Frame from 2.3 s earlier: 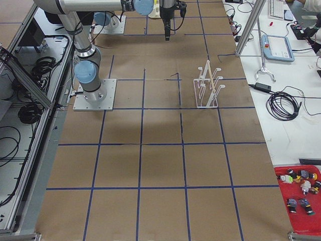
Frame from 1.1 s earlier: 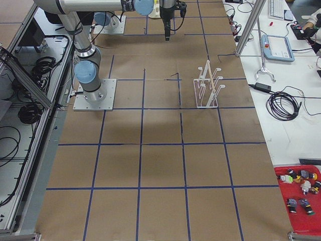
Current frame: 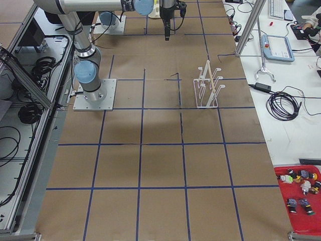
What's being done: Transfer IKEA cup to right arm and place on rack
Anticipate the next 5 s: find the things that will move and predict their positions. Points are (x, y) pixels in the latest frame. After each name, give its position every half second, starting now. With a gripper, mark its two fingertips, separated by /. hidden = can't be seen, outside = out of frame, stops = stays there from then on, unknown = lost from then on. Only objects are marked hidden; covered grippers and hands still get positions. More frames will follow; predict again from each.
robot's left gripper: outside outside outside (171, 2)/(171, 8) (169, 8)/(169, 14) (169, 8)/(169, 13) (168, 8)/(169, 12) (168, 8)/(168, 8) outside outside outside
robot's right gripper: (167, 30)/(167, 40) (167, 30)/(167, 40) (167, 30)/(167, 40) (167, 30)/(167, 40) (167, 30)/(167, 40) (167, 30)/(167, 40) (167, 30)/(167, 40) (170, 30)/(170, 41) (185, 27)/(182, 39) (188, 21)/(184, 35) (187, 14)/(181, 29)

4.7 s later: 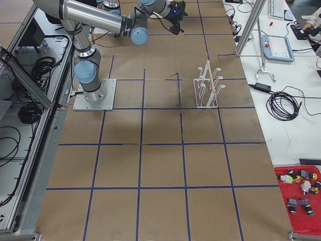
light blue cup: hidden hidden hidden hidden hidden (196, 8) (193, 10) (191, 13) (190, 15) stops
robot's left gripper: outside outside outside outside (194, 1)/(194, 1) (192, 9)/(191, 9) (188, 13)/(188, 13) (185, 15)/(185, 15) stops
robot's right gripper: (187, 17)/(184, 32) (187, 12)/(180, 26) (185, 5)/(179, 20) (183, 2)/(176, 16) (185, 7)/(178, 20) (187, 14)/(179, 26) (190, 18)/(182, 29) (196, 16)/(189, 28) (195, 16)/(187, 27) stops

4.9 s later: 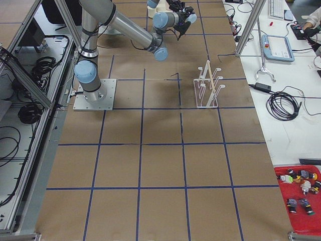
light blue cup: (191, 17) (191, 16) (191, 16) (191, 17) (191, 17) (191, 17) (194, 18) (198, 19) (204, 24) (211, 35) (218, 45)
robot's left gripper: (185, 15)/(185, 15) (185, 15)/(185, 15) (186, 15)/(185, 15) (186, 15)/(185, 15) (186, 15)/(186, 15) (189, 14)/(184, 15) (192, 6)/(183, 8) outside outside outside/(198, 5) outside/(196, 6)
robot's right gripper: (194, 13)/(187, 25) (195, 12)/(188, 23) (195, 12)/(188, 23) (195, 12)/(189, 22) (194, 13)/(189, 21) (194, 12)/(189, 21) (195, 12)/(189, 20) (199, 12)/(195, 21) (208, 19)/(206, 30) (216, 31)/(215, 41) (220, 41)/(222, 49)

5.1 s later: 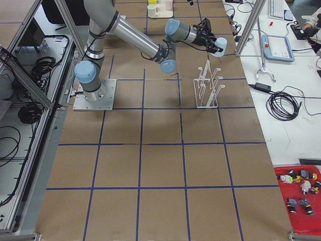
light blue cup: (219, 47) (222, 55) (224, 61) (223, 64) (221, 68) (219, 72) stops
robot's left gripper: outside/(193, 5) outside outside outside outside outside outside outside/(152, 2) (152, 6)/(152, 11) (152, 8)/(152, 13) (152, 10)/(152, 12)
robot's right gripper: (221, 43)/(223, 51) (225, 54)/(227, 61) (226, 57)/(227, 65) (225, 59)/(226, 67) (222, 62)/(224, 69) (221, 60)/(223, 70) (223, 57)/(224, 67) (225, 45)/(227, 55) (219, 19)/(221, 31) (208, 3)/(209, 18) (201, 7)/(198, 22)

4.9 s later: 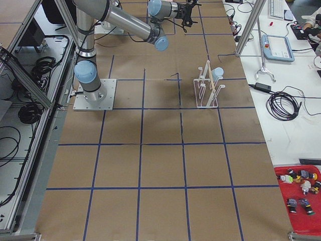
white cup: hidden hidden hidden hidden hidden hidden hidden (201, 1) (197, 7) (195, 11) (192, 15)
robot's left gripper: (152, 9)/(152, 13) (152, 10)/(152, 10) (157, 2)/(157, 2) outside outside outside outside outside (193, 8)/(193, 8) (188, 14)/(188, 14) (185, 17)/(185, 17)
robot's right gripper: (201, 7)/(198, 22) (200, 6)/(196, 21) (199, 10)/(194, 24) (199, 10)/(194, 24) (199, 10)/(194, 24) (199, 10)/(194, 24) (199, 11)/(194, 25) (199, 16)/(193, 29) (199, 17)/(193, 30) (199, 15)/(192, 28) (197, 14)/(191, 27)

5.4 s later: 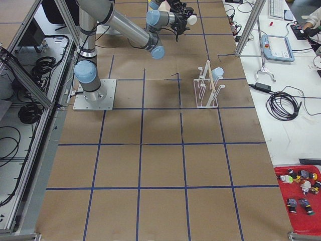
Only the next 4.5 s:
robot's left gripper: (185, 17)/(185, 17) (186, 16)/(185, 16) (186, 16)/(185, 16) (186, 16)/(185, 16) (186, 16)/(185, 16) (186, 15)/(185, 16) (186, 15)/(185, 16) (187, 15)/(185, 16) (189, 14)/(184, 15) (192, 8)/(182, 11)
robot's right gripper: (197, 16)/(190, 28) (195, 16)/(189, 28) (195, 14)/(189, 26) (196, 12)/(190, 25) (197, 11)/(190, 24) (197, 12)/(190, 23) (197, 12)/(190, 24) (196, 14)/(192, 22) (195, 11)/(190, 20) (195, 11)/(190, 20)

